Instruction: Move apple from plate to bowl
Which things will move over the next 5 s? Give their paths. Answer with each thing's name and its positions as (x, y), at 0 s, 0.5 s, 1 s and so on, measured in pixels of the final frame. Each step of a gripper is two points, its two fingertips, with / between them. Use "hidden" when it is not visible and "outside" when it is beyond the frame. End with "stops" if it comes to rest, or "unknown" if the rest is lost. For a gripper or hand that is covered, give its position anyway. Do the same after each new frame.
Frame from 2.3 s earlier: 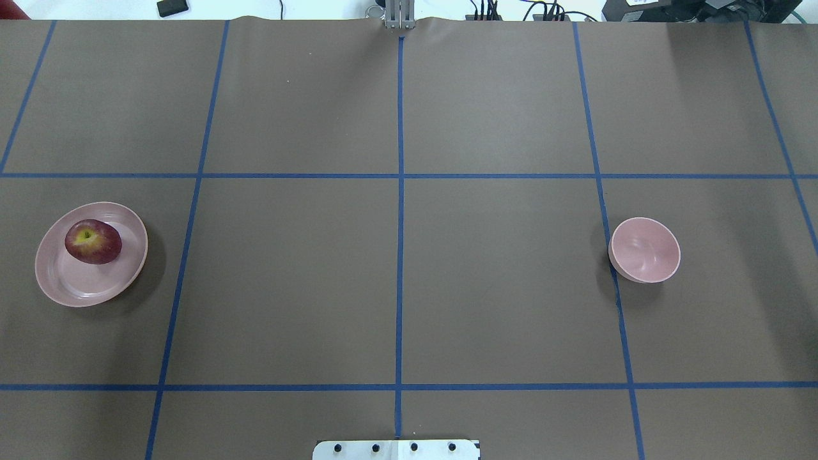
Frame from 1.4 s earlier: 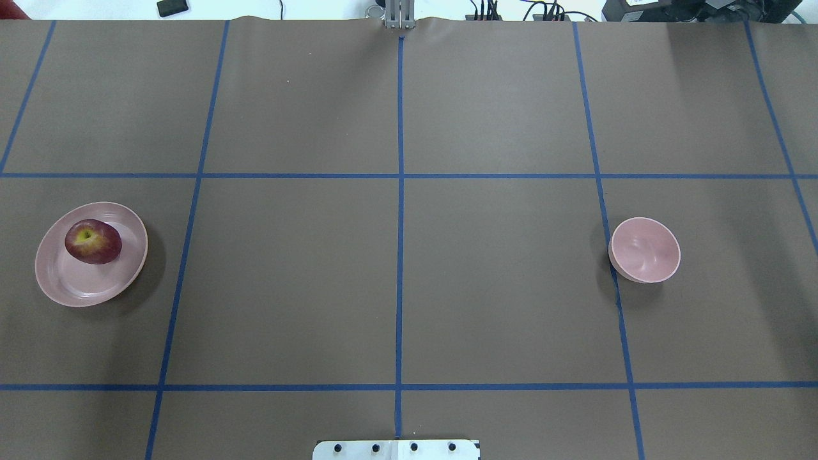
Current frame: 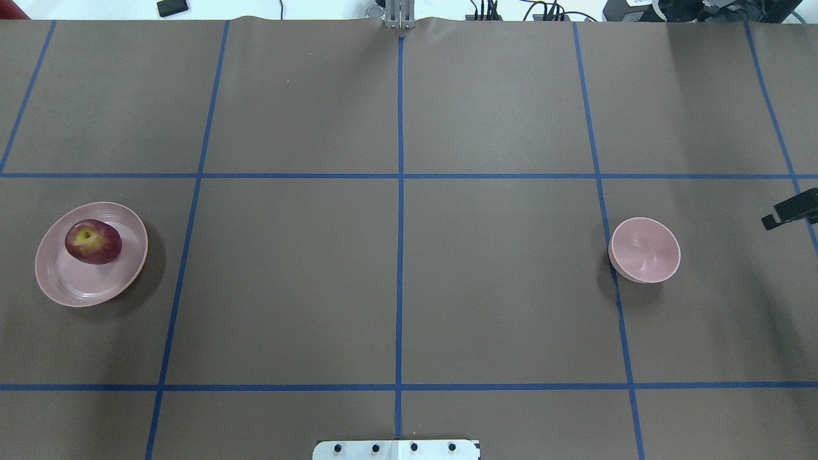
pink bowl: (644, 250) (644, 250) (644, 250) (644, 250) (644, 250) (639, 254) (561, 227) (474, 203) (420, 184) (409, 184) (408, 187)
robot's left gripper: outside outside outside outside outside outside outside outside outside/(32, 187) (43, 212)/(91, 210) (52, 233)/(100, 232)
robot's right gripper: (767, 224)/(807, 219) (697, 241)/(739, 239) (659, 250)/(701, 249) (648, 253)/(691, 251) (652, 256)/(678, 256) (660, 256)/(662, 256) (596, 233)/(598, 233) (489, 216)/(491, 216) (444, 194)/(446, 195) (435, 195)/(437, 195) (433, 198)/(436, 199)

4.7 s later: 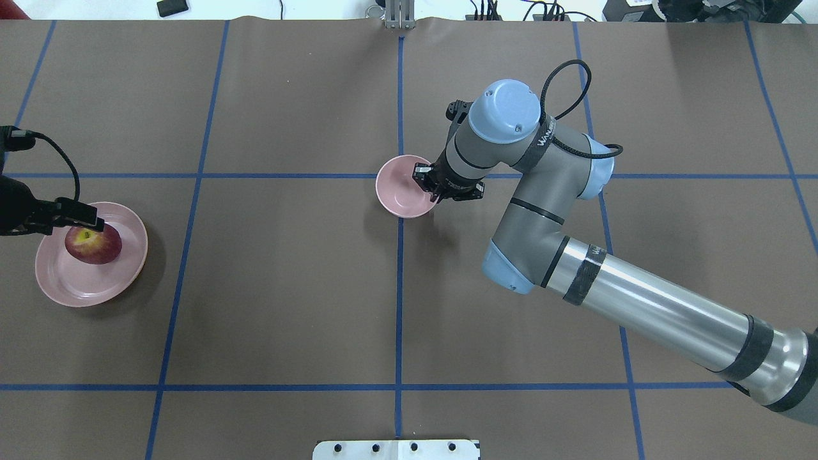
red apple: (93, 241) (93, 241) (93, 241) (93, 241) (92, 240) (113, 237) (235, 189) (351, 160) (395, 168) (406, 183) (409, 186)
robot's left gripper: (52, 226)/(100, 223) (53, 236)/(102, 235) (59, 238)/(108, 238) (70, 238)/(118, 238) (72, 236)/(116, 237) (93, 234)/(134, 235) (219, 182)/(262, 179) (334, 153)/(377, 149) (375, 164)/(416, 160) (387, 178)/(426, 173) (389, 179)/(428, 175)
robot's right gripper: (434, 197)/(436, 198) (428, 197)/(440, 200) (414, 188)/(455, 200) (452, 173)/(496, 189) (496, 164)/(540, 183) (573, 159)/(617, 177) (721, 192)/(765, 194) (778, 206)/outside stops

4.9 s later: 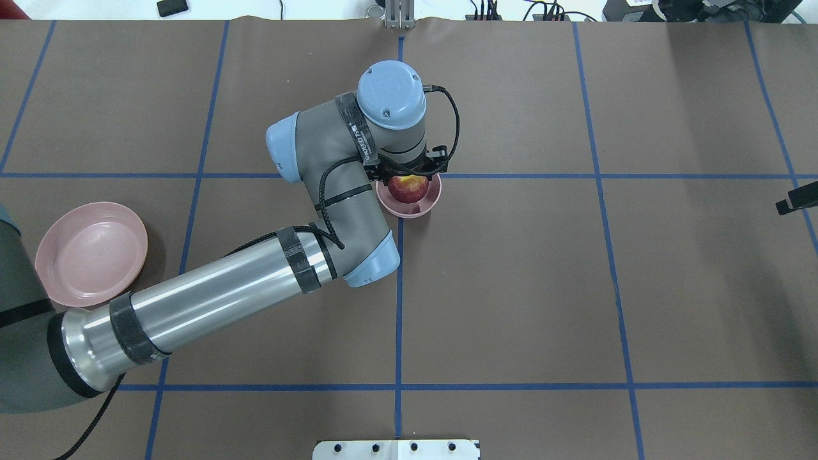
robot's left gripper: (389, 179)/(427, 175) (386, 182)/(432, 177) (359, 184)/(407, 179) (191, 187)/(242, 197) (25, 188)/(71, 203) outside outside outside outside outside outside
robot's right gripper: (781, 209)/outside (780, 208)/outside (778, 206)/outside (780, 206)/outside (782, 198)/outside outside outside outside outside outside outside

